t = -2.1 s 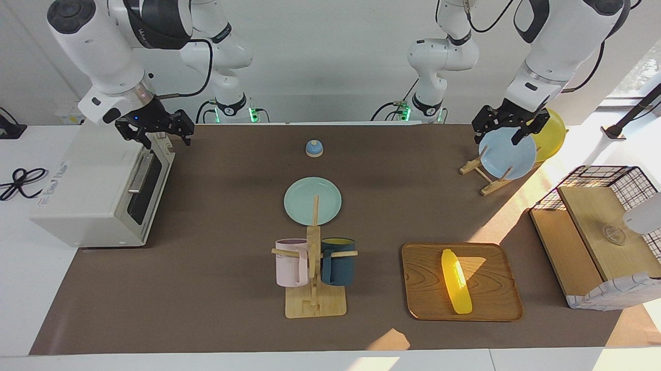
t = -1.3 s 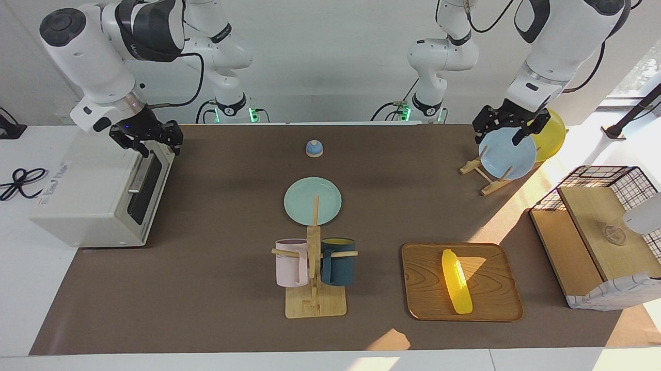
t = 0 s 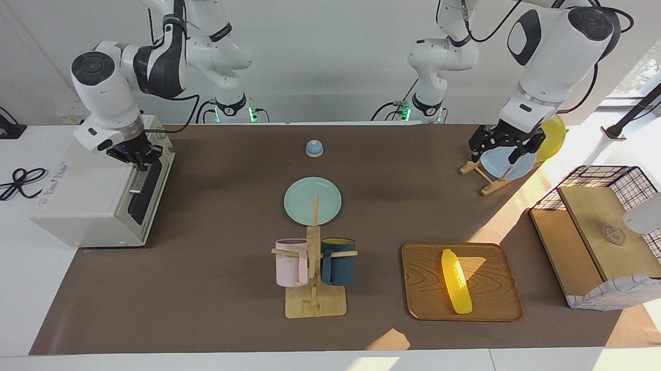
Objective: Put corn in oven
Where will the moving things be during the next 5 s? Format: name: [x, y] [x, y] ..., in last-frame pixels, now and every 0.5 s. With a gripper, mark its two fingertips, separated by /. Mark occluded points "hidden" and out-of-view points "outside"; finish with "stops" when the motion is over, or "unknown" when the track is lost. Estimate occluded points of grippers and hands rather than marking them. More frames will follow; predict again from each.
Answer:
yellow corn cob: [456, 280] [456, 280] [456, 280] [456, 280] [456, 280] [456, 280] [458, 275] [446, 233] [399, 202] [341, 191] [322, 200]
oven door with glass window: [147, 190] [161, 194] [176, 201] stops
robot's left gripper: [477, 160]/[511, 161] [474, 205]/[508, 206] [460, 257]/[492, 258] [453, 280]/[485, 282] [447, 284]/[479, 287] [450, 286]/[469, 289] [451, 284]/[470, 286] [453, 242]/[473, 245] [385, 198]/[405, 200] [330, 190]/[347, 193] [311, 202]/[327, 205]
robot's right gripper: [143, 168]/[144, 168] [186, 182]/[187, 182] [208, 204]/[209, 204] [220, 209]/[221, 209] [215, 195]/[217, 195] [197, 159]/[209, 159] [182, 150]/[213, 152] [180, 150]/[213, 152] [179, 150]/[212, 152] [180, 152]/[213, 154] [189, 159]/[222, 160]

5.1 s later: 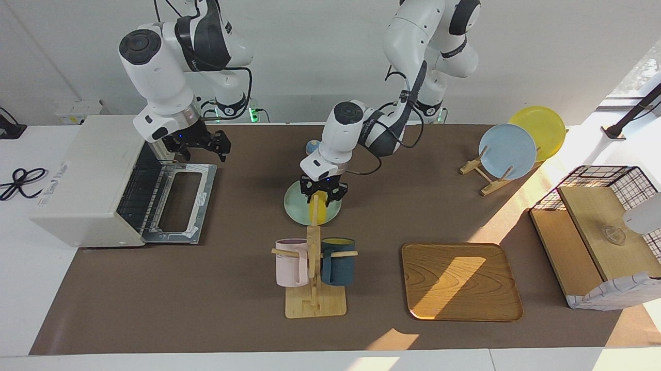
yellow corn cob: [319, 202] [316, 202] [313, 201] [313, 201] [313, 201] [313, 201] [299, 205] [255, 201] [203, 193] [156, 186] [136, 188]
pale green plate: [313, 201] [313, 201] [313, 201] [313, 201] [313, 201] [313, 201] [302, 205] [261, 202] [211, 195] [163, 189] [140, 189]
robot's left gripper: [309, 203]/[325, 206] [306, 203]/[326, 206] [348, 191]/[378, 192] [431, 179]/[462, 179] [468, 153]/[501, 153] [469, 145]/[502, 146] [466, 149]/[500, 151] stops
robot's right gripper: [189, 159]/[222, 160] [190, 159]/[223, 160] [202, 162]/[236, 162] [289, 191]/[322, 191] [332, 206]/[358, 205] [329, 206]/[346, 206] [331, 203]/[332, 203] [295, 198]/[296, 198] [234, 196]/[235, 196] [175, 186]/[176, 186] [163, 191]/[163, 191]

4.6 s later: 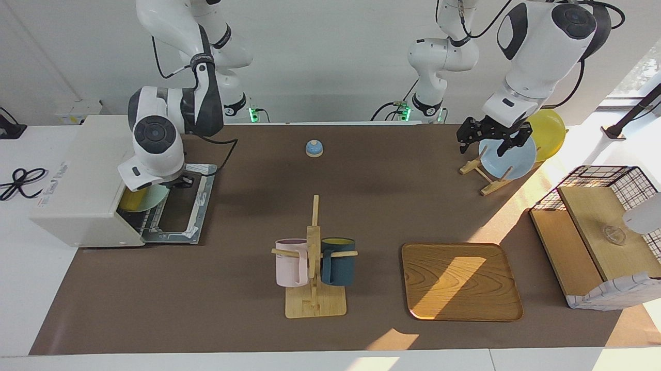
oven door with glass window: [180, 203] [180, 203] [180, 203] [180, 203] [180, 203] [180, 203] [180, 203] [177, 201] [163, 195] [147, 190] [147, 190]
robot's right gripper: [169, 186]/[170, 186] [162, 190]/[162, 190] [159, 192]/[168, 193] [182, 194]/[189, 194] [215, 207]/[215, 207] [216, 207]/[216, 207] [212, 207]/[213, 207] [209, 206]/[209, 206] [171, 182]/[172, 182] [135, 171]/[145, 172] [135, 146]/[170, 145]

